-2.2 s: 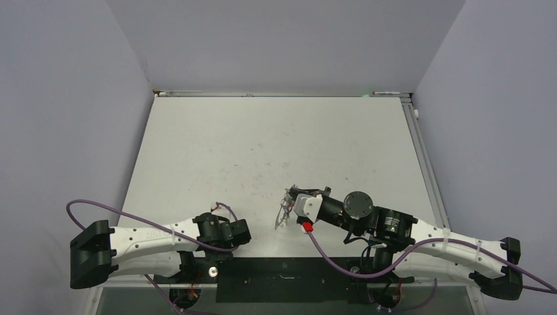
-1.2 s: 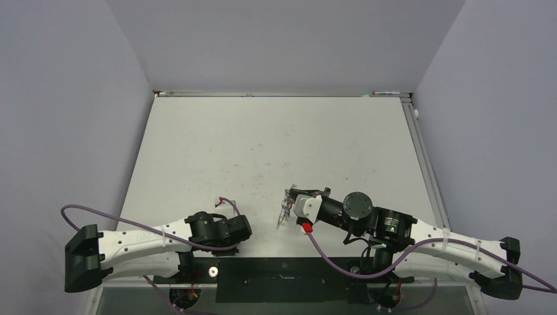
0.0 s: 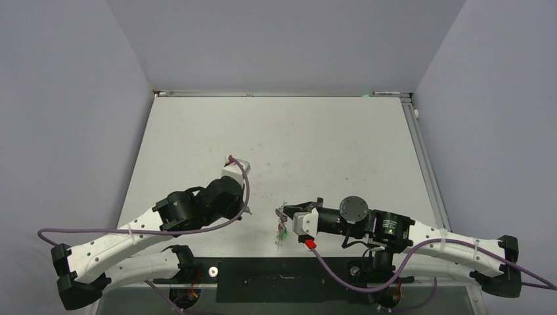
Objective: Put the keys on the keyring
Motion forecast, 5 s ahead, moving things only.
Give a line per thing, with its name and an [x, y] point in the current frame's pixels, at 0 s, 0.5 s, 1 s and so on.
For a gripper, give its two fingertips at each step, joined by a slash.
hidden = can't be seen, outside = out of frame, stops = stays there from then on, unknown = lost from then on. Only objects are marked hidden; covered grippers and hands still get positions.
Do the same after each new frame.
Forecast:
small blue-headed key: [246, 209] [259, 191] [265, 194] [271, 201] [273, 207] stops
robot's left gripper: [241, 204]/[242, 205] [246, 184]/[248, 186] [263, 189]/[264, 191] [270, 201]/[271, 203] [270, 204]/[270, 206] [270, 205]/[271, 207] [271, 208]/[271, 210] stops

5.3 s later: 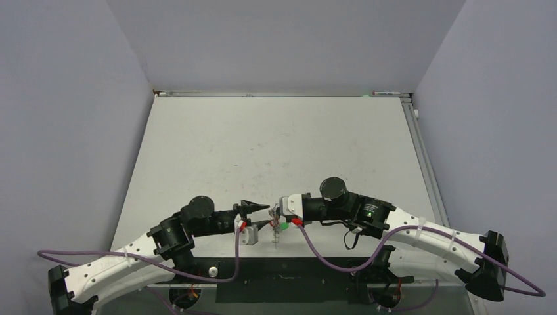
large metal keyring with tagged keys: [276, 225] [280, 215] [286, 200] [273, 217] [276, 219] [278, 221] [271, 227] [269, 228] [273, 228] stops
small blue-headed key: [272, 211] [277, 202] [284, 188] [277, 202] [274, 207] [272, 210] [269, 213] stops
robot's left gripper: [269, 207]/[270, 220] [267, 198]/[270, 210] [258, 177]/[268, 199] [262, 188]/[268, 208] [257, 186]/[264, 208] [258, 187]/[265, 212] [264, 197]/[267, 215] [267, 203]/[268, 214] [269, 206]/[269, 215] stops
robot's right gripper: [277, 212]/[277, 209] [278, 202]/[278, 199] [288, 183]/[289, 180] [279, 197]/[279, 194] [277, 203]/[277, 200] [276, 207]/[276, 204] [274, 210]/[274, 207] stops

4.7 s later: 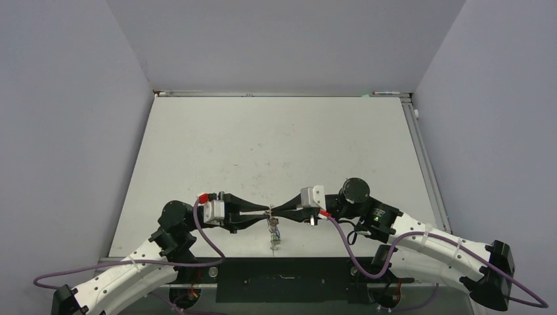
robot's left gripper: [269, 208]/[270, 214] [269, 208]/[270, 214] [269, 208]/[269, 211] [267, 202]/[267, 204] stops
robot's right gripper: [272, 213]/[271, 210] [272, 213]/[271, 210] [271, 213]/[271, 210] [270, 216]/[270, 194] [265, 207]/[265, 188] [264, 209]/[264, 195] [265, 208]/[265, 198] [266, 205]/[266, 201] [266, 205]/[266, 201] [266, 207]/[267, 197] [267, 205]/[267, 196]

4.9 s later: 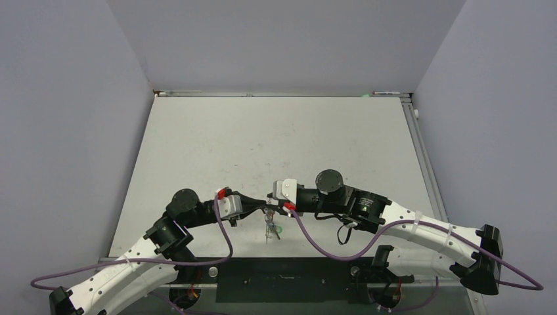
robot's left gripper: [266, 201]/[266, 203] [265, 201]/[266, 203] [265, 201]/[266, 203] [262, 200]/[263, 204] [257, 199]/[259, 215] [261, 200]/[263, 211] [263, 204]/[264, 213] [264, 207]/[264, 209] [261, 205]/[262, 208] [256, 194]/[260, 215] [253, 186]/[259, 207]

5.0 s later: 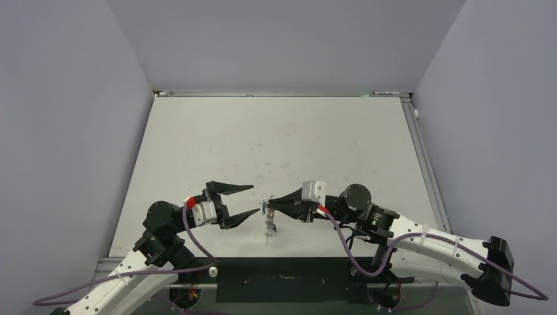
large metal keyring with tagged keys: [270, 220] [271, 225] [271, 227] [271, 230] [271, 229] [270, 230] [270, 231] [266, 232] [270, 225] stops
robot's left gripper: [253, 186]/[259, 207] [259, 196]/[262, 214] [261, 199]/[262, 215] [263, 201]/[265, 216] [265, 204]/[266, 215] [266, 206]/[266, 215] [267, 209]/[267, 214] [267, 211]/[268, 213] [267, 205]/[268, 207] stops
robot's right gripper: [268, 204]/[269, 201] [271, 204]/[271, 201] [272, 210]/[273, 206] [269, 212]/[269, 209] [266, 212]/[266, 209] [268, 214]/[268, 210] [268, 214]/[268, 211] [267, 215]/[267, 211] [270, 207]/[274, 182] [270, 215]/[271, 201] [268, 211]/[268, 199]

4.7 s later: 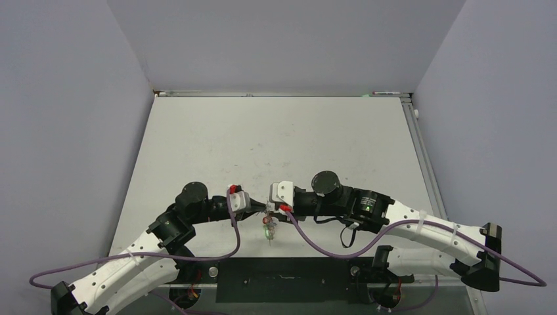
robot's left gripper: [265, 205]/[266, 207] [266, 206]/[266, 208] [266, 206]/[266, 208] [265, 206]/[266, 208] [260, 192]/[265, 214] [259, 193]/[262, 208] [265, 201]/[266, 212] stops

